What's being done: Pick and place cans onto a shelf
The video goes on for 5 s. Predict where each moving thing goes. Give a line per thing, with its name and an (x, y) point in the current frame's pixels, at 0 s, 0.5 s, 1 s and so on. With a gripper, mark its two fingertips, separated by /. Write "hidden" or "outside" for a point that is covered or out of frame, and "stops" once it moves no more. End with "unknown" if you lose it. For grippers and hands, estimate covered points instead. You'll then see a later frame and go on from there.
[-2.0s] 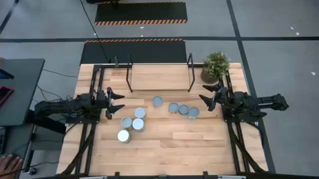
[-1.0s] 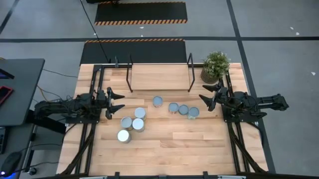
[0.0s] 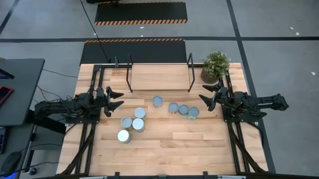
robot's left gripper: (124, 95)/(124, 102) (124, 98)/(123, 105) (124, 108)/(120, 116) (117, 111)/(115, 119) (117, 122)/(116, 128) (112, 133)/(114, 140) (113, 123)/(114, 130) (116, 118)/(119, 127) (121, 118)/(123, 127) (123, 116)/(127, 125) (127, 117)/(130, 126)

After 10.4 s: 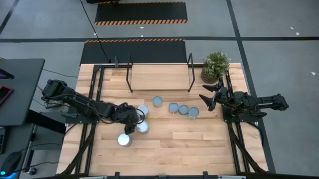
tall can with yellowish label: (136, 118) (133, 115) (131, 111) (129, 108) (140, 94) (150, 80) stops
robot's left gripper: (133, 114)/(136, 125) (134, 114)/(138, 125) (134, 115)/(137, 124) (127, 104)/(130, 114) (137, 83)/(140, 92) (149, 73)/(151, 82) (148, 74)/(150, 83) (146, 72)/(148, 83) (143, 70)/(145, 81) (145, 69)/(147, 80) (152, 64)/(157, 75)

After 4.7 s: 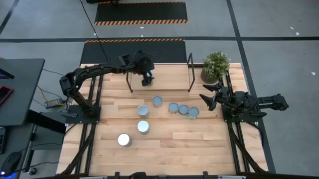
tall can with yellowish label: (148, 80) (148, 80) (146, 79) (145, 78) (145, 78) (145, 78) (144, 77) (143, 76) (143, 76) (141, 74) (141, 71)
robot's left gripper: (151, 67)/(154, 78) (151, 65)/(155, 76) (146, 67)/(151, 78) (148, 65)/(153, 77) (147, 62)/(153, 73) (148, 63)/(154, 73) (145, 64)/(151, 74) (142, 63)/(148, 73) (144, 68)/(146, 80) (139, 65)/(141, 77) (138, 61)/(141, 73)

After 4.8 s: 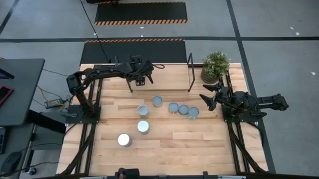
robot's left gripper: (139, 63)/(141, 74) (138, 62)/(141, 74) (138, 62)/(141, 73) (138, 62)/(141, 74) (142, 66)/(143, 78) (136, 94)/(136, 106) (121, 117)/(124, 130) (111, 133)/(114, 146) (113, 135)/(114, 148) (123, 137)/(123, 151) (127, 137)/(128, 150)

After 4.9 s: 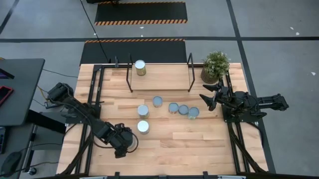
tall can with silver lid: (129, 142) (132, 123) (136, 105) (139, 89) (140, 85) (141, 81) (143, 77) stops
robot's left gripper: (126, 137)/(128, 150) (128, 135)/(129, 146) (129, 110)/(131, 121) (137, 82)/(139, 93) (142, 73)/(145, 82) (140, 75)/(144, 83) (139, 74)/(144, 80) (139, 76)/(145, 82) (139, 74)/(144, 81) (139, 71)/(145, 78) (140, 74)/(145, 81)

